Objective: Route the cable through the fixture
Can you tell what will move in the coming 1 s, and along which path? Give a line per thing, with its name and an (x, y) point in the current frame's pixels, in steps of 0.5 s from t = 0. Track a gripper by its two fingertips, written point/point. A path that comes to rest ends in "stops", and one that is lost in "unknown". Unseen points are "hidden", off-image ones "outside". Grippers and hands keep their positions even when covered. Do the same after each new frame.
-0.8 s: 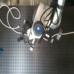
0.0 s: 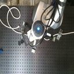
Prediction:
robot gripper: (38, 34)/(39, 33) (40, 35)/(41, 33) (41, 34)/(42, 33)

